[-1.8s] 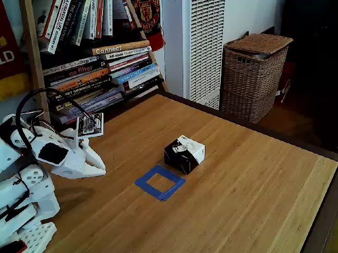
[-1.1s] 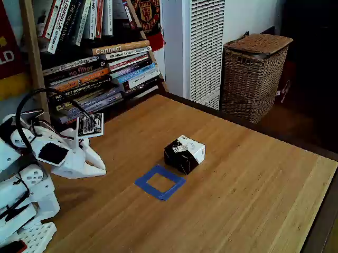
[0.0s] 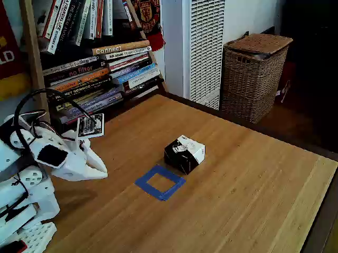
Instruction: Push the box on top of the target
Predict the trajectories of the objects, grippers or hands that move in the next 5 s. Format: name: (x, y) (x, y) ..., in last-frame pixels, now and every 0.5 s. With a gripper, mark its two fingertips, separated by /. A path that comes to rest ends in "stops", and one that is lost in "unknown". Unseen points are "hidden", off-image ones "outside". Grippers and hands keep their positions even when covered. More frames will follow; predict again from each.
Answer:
gripper: (108, 172)/(108, 172) (112, 159)/(112, 159) (109, 136)/(109, 136) (122, 110)/(122, 110) (150, 103)/(150, 103) (181, 113)/(181, 113) (203, 125)/(203, 125) (209, 125)/(209, 125) (212, 126)/(212, 126) (213, 129)/(213, 129) (207, 133)/(207, 133)

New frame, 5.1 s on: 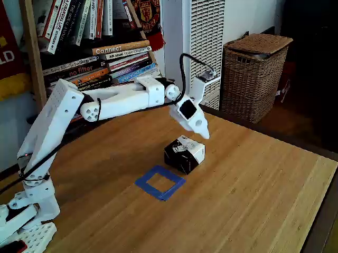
black and white box: (184, 154) (183, 155) (181, 157) (178, 159) (178, 159) (175, 160) (172, 161) (171, 162) (169, 163) (167, 165) (166, 166)
gripper: (206, 135)/(206, 135) (199, 141)/(199, 141) (194, 145)/(194, 145) (191, 146)/(191, 146) (183, 141)/(183, 141) (180, 143)/(180, 143) (177, 144)/(177, 144) (174, 150)/(174, 150) (180, 147)/(180, 147) (176, 154)/(176, 154) (177, 150)/(177, 150)

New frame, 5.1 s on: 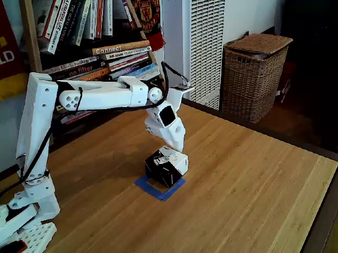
black and white box: (166, 166) (163, 168) (163, 169) (162, 170) (162, 171) (161, 171) (161, 171) (160, 172) (158, 173) stops
gripper: (177, 151)/(177, 151) (173, 156)/(173, 156) (173, 155)/(173, 155) (177, 159)/(177, 159) (180, 160)/(180, 160) (179, 162)/(179, 162) (174, 158)/(174, 158) (170, 159)/(170, 159) (168, 162)/(168, 162) (169, 164)/(169, 164) (170, 152)/(170, 152)

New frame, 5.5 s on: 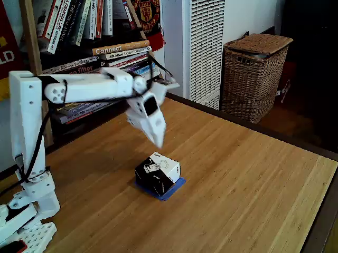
gripper: (155, 145)/(155, 145) (137, 150)/(137, 150) (139, 158)/(139, 158) (143, 159)/(143, 159) (143, 159)/(143, 159) (146, 147)/(146, 147) (148, 124)/(148, 124) (135, 128)/(135, 128) (120, 140)/(120, 140) (115, 146)/(115, 146) (110, 155)/(110, 155)

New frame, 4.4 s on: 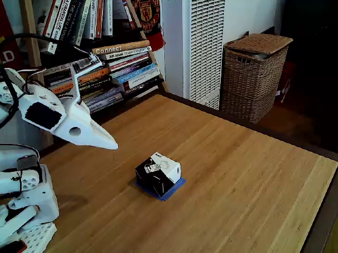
gripper: (116, 145)/(116, 145) (111, 155)/(111, 155) (108, 158)/(108, 158) (109, 162)/(109, 162) (112, 174)/(112, 174) (110, 184)/(110, 184) stops

